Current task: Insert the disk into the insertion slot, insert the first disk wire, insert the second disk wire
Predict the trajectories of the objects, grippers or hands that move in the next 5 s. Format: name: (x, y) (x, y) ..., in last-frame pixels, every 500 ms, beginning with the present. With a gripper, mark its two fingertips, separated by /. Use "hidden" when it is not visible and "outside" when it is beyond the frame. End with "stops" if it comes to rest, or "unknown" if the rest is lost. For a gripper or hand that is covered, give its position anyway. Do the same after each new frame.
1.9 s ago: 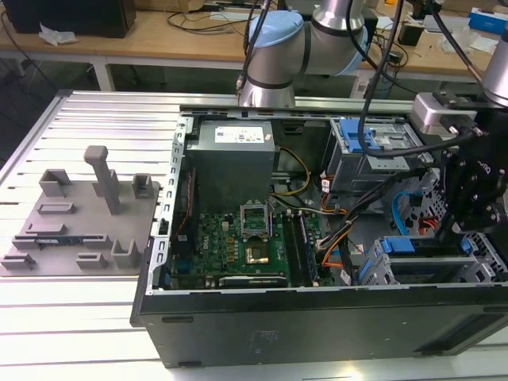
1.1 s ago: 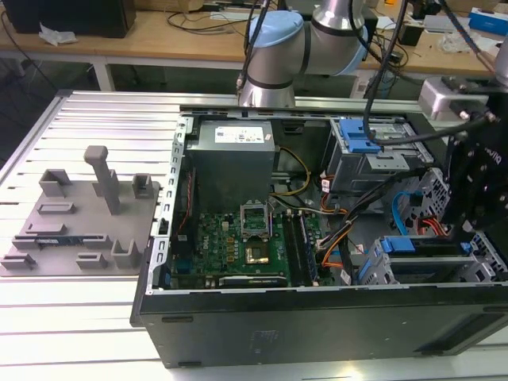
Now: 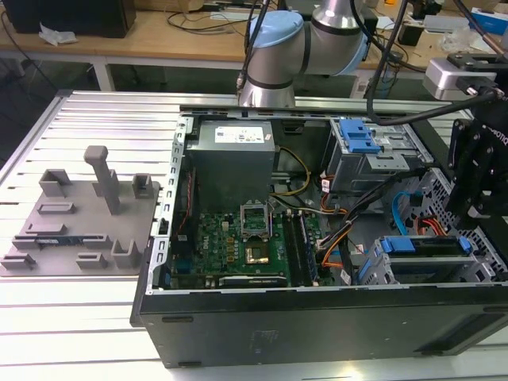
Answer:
gripper: (456, 209)/(466, 224) (456, 209)/(466, 224) (454, 205)/(463, 219) (447, 191)/(457, 202) (435, 190)/(445, 200) (424, 190)/(433, 200) (420, 192)/(428, 201) (414, 194)/(421, 204) (410, 192)/(418, 202) (412, 192)/(420, 201) (411, 189)/(420, 197)

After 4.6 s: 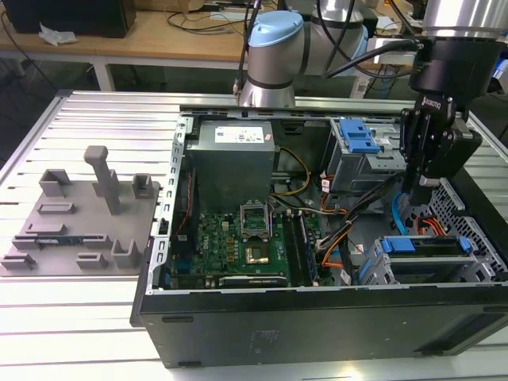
gripper: (412, 191)/(420, 200) (411, 188)/(419, 197) (411, 189)/(420, 197) (412, 192)/(421, 201) (412, 191)/(421, 200) (414, 193)/(420, 199) (415, 193)/(421, 199) (415, 193)/(421, 199) (417, 195)/(419, 197) (416, 196)/(419, 198) (420, 205)/(422, 208)

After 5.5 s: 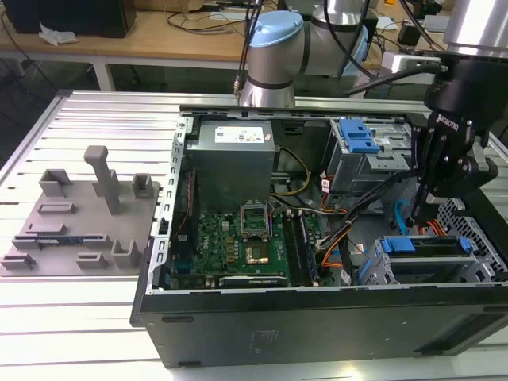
gripper: (423, 213)/(425, 216) (420, 211)/(422, 214) (425, 214)/(427, 217) (428, 219)/(431, 222) (433, 226)/(435, 230) stops

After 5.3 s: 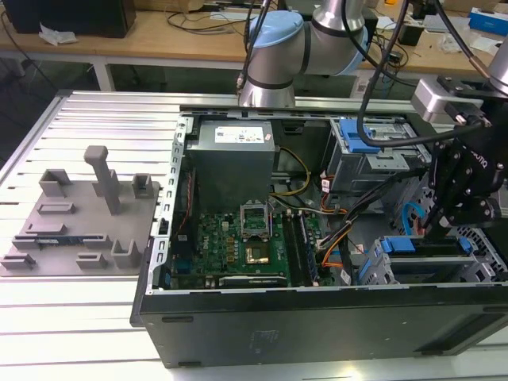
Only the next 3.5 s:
gripper: (434, 228)/(436, 231) (434, 228)/(436, 232) (435, 229)/(437, 233) (435, 230)/(437, 233) (434, 232)/(436, 236) (431, 234)/(433, 238) (435, 219)/(442, 232) (443, 202)/(451, 214)

